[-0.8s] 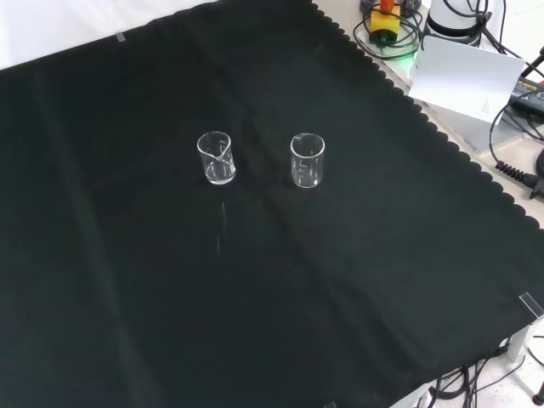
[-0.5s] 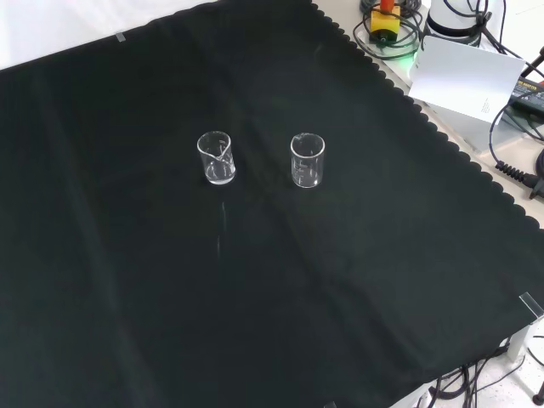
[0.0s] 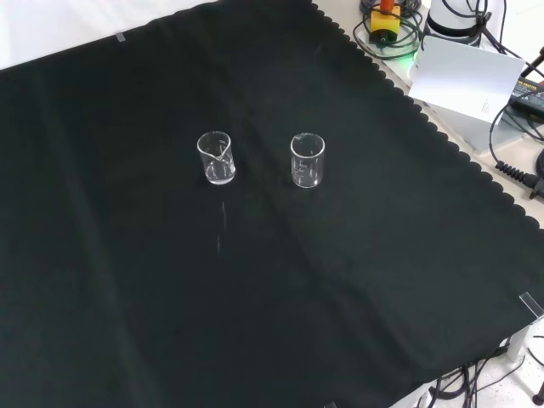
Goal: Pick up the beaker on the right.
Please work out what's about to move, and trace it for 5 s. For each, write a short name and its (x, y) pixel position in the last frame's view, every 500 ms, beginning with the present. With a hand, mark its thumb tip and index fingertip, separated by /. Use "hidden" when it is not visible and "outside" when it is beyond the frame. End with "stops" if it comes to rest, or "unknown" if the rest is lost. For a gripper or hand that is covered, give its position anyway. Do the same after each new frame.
white five-fingered robot hand: outside outside outside (250, 46)/(184, 35) (242, 63)/(176, 53) (236, 86)/(169, 78) (234, 105)/(166, 100) (238, 117)/(170, 115) (242, 129)/(174, 131) (244, 137)/(177, 142) (246, 144)/(179, 150)

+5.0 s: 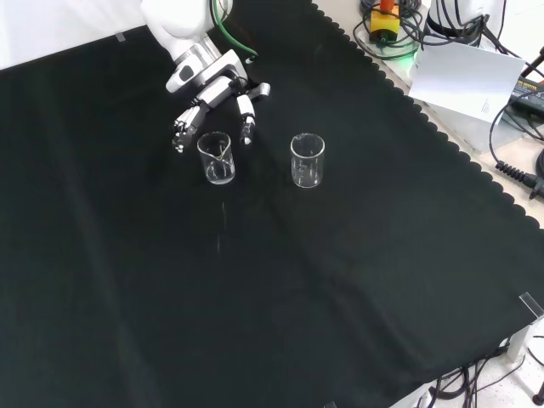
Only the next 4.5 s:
small glass beaker with liquid: (217, 158) (217, 158) (217, 158) (217, 158) (218, 159) (219, 159) (222, 156) (227, 141) (231, 114) (233, 98)
white five-fingered robot hand: (246, 144)/(179, 150) (244, 148)/(181, 154) (242, 152)/(182, 158) (240, 155)/(184, 162) (240, 159)/(189, 167) (240, 163)/(194, 171) (244, 161)/(200, 169) (252, 147)/(205, 151) (256, 122)/(208, 123) (259, 107)/(209, 107)

